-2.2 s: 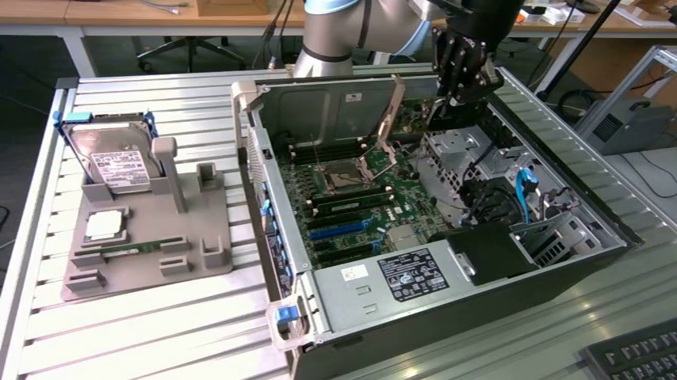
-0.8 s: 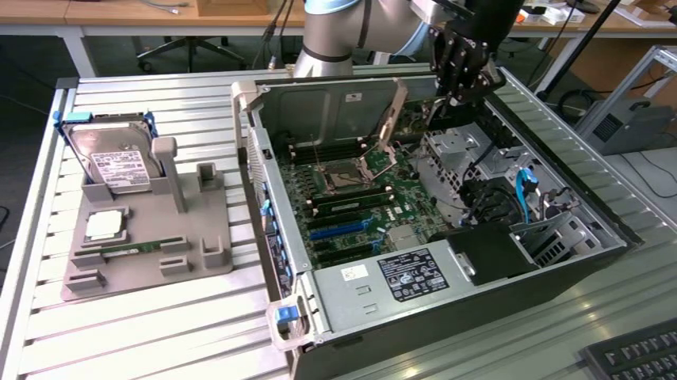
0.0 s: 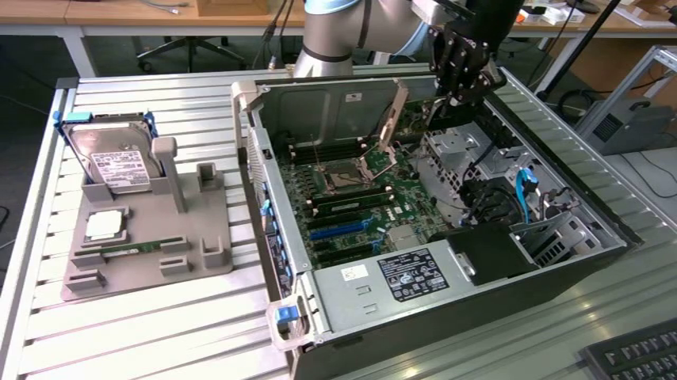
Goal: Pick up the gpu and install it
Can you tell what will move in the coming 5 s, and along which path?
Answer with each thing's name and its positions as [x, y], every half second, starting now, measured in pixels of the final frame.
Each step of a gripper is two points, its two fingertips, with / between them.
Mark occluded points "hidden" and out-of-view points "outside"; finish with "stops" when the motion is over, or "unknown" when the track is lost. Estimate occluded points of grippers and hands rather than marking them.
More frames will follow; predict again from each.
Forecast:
green graphics card with black cooler: [435, 114] [432, 117] [428, 121] [426, 122] [426, 124] [425, 124] [425, 125] stops
black robot gripper: [451, 116]/[445, 111] [447, 119]/[442, 114] [443, 123]/[438, 118] [442, 125]/[437, 119] [441, 126]/[436, 120] [440, 126]/[435, 121] [440, 127]/[434, 122] [439, 128]/[433, 123] stops

